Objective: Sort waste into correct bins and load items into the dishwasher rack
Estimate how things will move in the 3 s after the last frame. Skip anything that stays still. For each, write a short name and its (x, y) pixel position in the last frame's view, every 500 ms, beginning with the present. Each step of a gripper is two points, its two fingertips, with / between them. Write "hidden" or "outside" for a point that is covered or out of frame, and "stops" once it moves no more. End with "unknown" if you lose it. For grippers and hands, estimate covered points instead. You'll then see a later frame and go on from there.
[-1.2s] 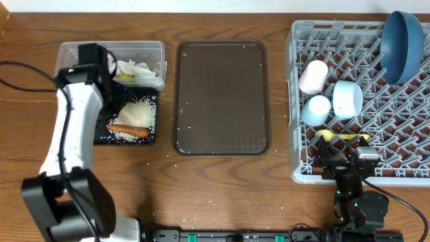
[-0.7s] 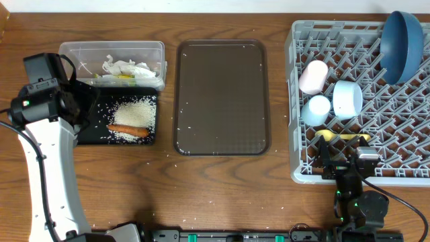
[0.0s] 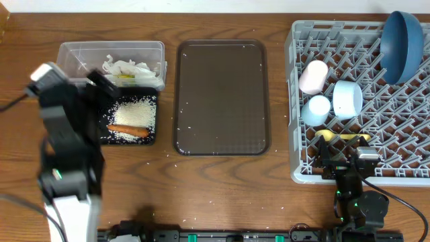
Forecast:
robot's left gripper: (68, 97)/(99, 72) (104, 124)/(139, 117) (116, 135)/(153, 133) (120, 138)/(156, 137) stops

